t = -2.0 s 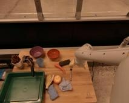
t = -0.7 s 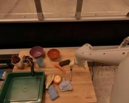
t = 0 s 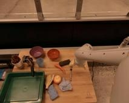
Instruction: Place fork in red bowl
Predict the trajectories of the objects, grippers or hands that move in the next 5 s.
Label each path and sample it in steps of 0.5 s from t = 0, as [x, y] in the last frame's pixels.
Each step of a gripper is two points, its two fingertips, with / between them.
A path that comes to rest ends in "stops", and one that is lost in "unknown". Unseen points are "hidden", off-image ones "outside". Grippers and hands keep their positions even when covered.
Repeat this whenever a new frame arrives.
robot's right gripper: [70, 66]/[84, 68] [68, 67]/[81, 67] [66, 70]/[79, 69] [66, 72]/[78, 72] [66, 72]/[78, 72] [66, 71]/[78, 71] [67, 72]/[79, 71] [67, 72]/[79, 72] [68, 73]/[77, 73] [72, 72]/[73, 72] [71, 73]/[72, 73]

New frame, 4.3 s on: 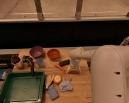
metal fork: [71, 74] [71, 72] [72, 71] [72, 69] [72, 61] [70, 54] [66, 52] [66, 52] [66, 52] [63, 52] [60, 52]
robot's right gripper: [71, 73]/[75, 72] [72, 72]/[73, 72] [70, 74]/[70, 74] [71, 67]/[72, 67] [73, 58]/[74, 58] [69, 53]/[70, 53] [65, 51]/[66, 51] [65, 51]/[66, 51] [65, 51]/[66, 51] [62, 51]/[63, 51] [58, 52]/[59, 52]

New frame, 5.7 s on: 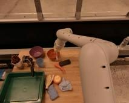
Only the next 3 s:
metal fork: [56, 53] [56, 53] [55, 54] [54, 54] stops
robot's right gripper: [55, 52]/[56, 51] [54, 53]/[54, 52] [52, 53]/[53, 53] [51, 54]/[54, 53] [50, 54]/[54, 53] [50, 54]/[54, 53] [49, 55]/[56, 53]

